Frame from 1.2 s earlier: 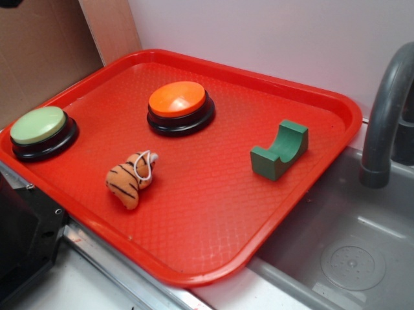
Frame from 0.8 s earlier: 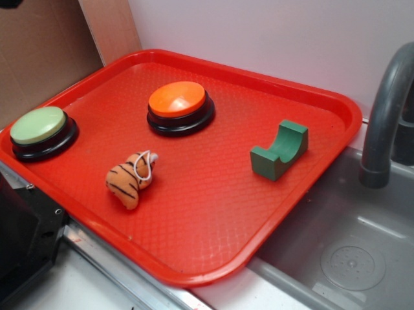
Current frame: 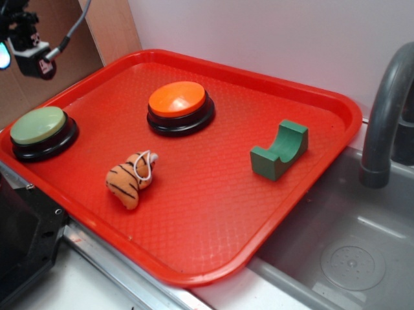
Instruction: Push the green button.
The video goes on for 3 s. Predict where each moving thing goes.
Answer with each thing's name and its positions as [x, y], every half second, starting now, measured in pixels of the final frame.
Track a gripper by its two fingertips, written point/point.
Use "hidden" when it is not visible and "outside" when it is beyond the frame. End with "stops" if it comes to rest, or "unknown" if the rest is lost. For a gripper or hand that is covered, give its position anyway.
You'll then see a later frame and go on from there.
robot's right gripper: [8, 66]/[46, 74] [18, 104]/[53, 113] [29, 114]/[62, 124] [37, 113]/[67, 124] [33, 102]/[64, 110] [32, 91]/[63, 97] [32, 81]/[64, 87]

